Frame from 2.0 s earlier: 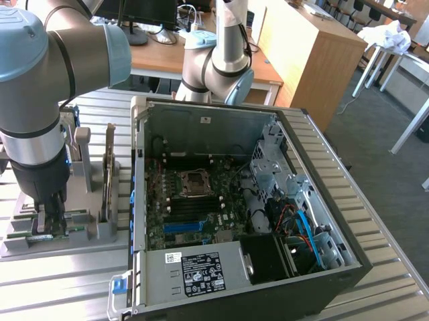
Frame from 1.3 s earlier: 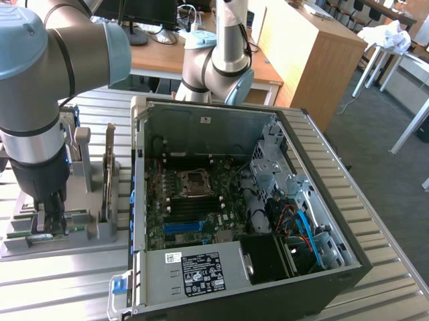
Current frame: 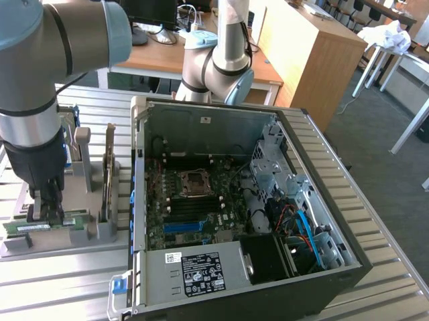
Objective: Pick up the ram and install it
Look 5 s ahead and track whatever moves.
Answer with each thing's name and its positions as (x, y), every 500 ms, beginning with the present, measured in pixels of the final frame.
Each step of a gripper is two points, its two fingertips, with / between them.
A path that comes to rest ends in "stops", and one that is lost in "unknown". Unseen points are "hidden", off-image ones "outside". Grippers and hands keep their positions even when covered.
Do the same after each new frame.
green RAM stick: (43, 224) (41, 218) (39, 211) (37, 204) (35, 196) (33, 189) (31, 181) (30, 174) (28, 168) (26, 161) (25, 154)
black robot gripper: (55, 224)/(56, 221) (53, 217)/(54, 214) (52, 210)/(52, 207) (50, 203)/(50, 200) (48, 195)/(49, 192) (46, 188)/(47, 185) (44, 181)/(45, 177) (42, 173)/(43, 170) (41, 166)/(42, 163) (39, 159)/(40, 156) (37, 152)/(38, 149)

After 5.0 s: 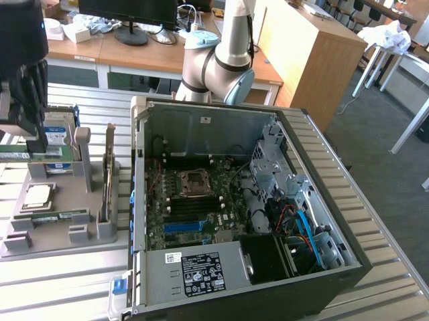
green RAM stick: (25, 154) (23, 148) (22, 142) (22, 140) (22, 139) (22, 137) (24, 136) (30, 136) (38, 136) (46, 137) (53, 137)
black robot gripper: (37, 152)/(38, 149) (35, 146)/(37, 143) (34, 140)/(35, 138) (34, 138)/(35, 135) (34, 137)/(35, 134) (34, 135)/(35, 133) (37, 135)/(38, 132) (43, 135)/(44, 132) (51, 136)/(52, 133) (59, 136)/(60, 133) (68, 136)/(68, 134)

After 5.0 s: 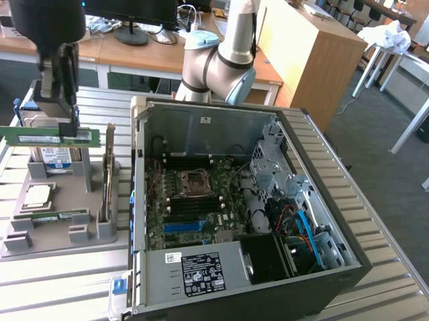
green RAM stick: (53, 137) (62, 137) (71, 138) (80, 138) (89, 138) (99, 139) (109, 139) (118, 139) (128, 140) (138, 140) (146, 140)
black robot gripper: (68, 136)/(68, 134) (77, 137)/(78, 134) (86, 137)/(87, 134) (95, 137)/(96, 135) (105, 138)/(105, 135) (114, 138)/(115, 135) (124, 138)/(124, 135) (133, 138)/(134, 136) (143, 139)/(143, 136) (152, 139)/(153, 136) (161, 139)/(162, 136)

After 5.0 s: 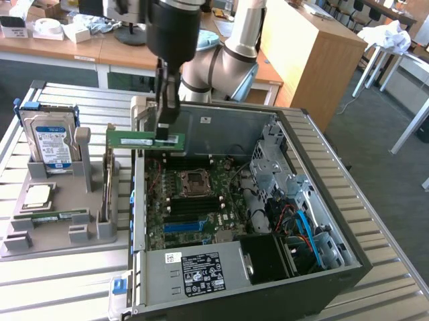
green RAM stick: (146, 140) (155, 141) (163, 141) (170, 141) (177, 142) (185, 142) (191, 142) (198, 142) (204, 142) stops
black robot gripper: (161, 139)/(162, 136) (170, 140)/(170, 137) (178, 140)/(178, 137) (185, 140)/(185, 138) (192, 141)/(192, 138) (199, 141)/(199, 138) (206, 141)/(206, 139) (213, 142)/(212, 139) (219, 142)/(219, 139) stops

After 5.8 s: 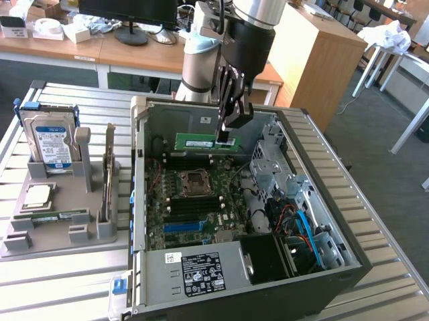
green RAM stick: (207, 142) (208, 142) (208, 142) (208, 141) (207, 137) (206, 133) (206, 132) (206, 132) (205, 135) (205, 137) (204, 139)
black robot gripper: (223, 142)/(222, 139) (223, 142)/(222, 139) (223, 142)/(222, 139) (223, 140)/(222, 138) (221, 136)/(221, 134) (220, 132)/(220, 129) (220, 131)/(219, 128) (219, 131)/(219, 128) (219, 134)/(218, 131) (218, 136)/(217, 134) (217, 139)/(217, 136)

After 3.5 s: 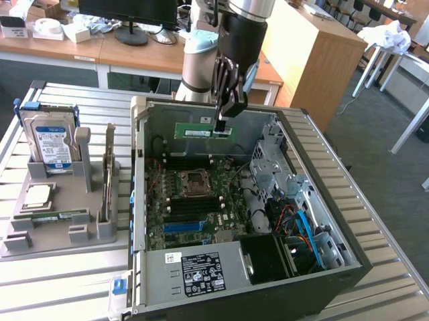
green RAM stick: (206, 132) (205, 135) (205, 137) (204, 139) (203, 143) (203, 148) (202, 153) (201, 155) (201, 157) stops
black robot gripper: (219, 131)/(219, 128) (219, 134)/(218, 131) (218, 136)/(217, 134) (217, 139)/(217, 136) (217, 143)/(216, 140) (216, 147)/(215, 145) (215, 152)/(214, 149) (214, 155)/(213, 152) (214, 156)/(213, 153) stops

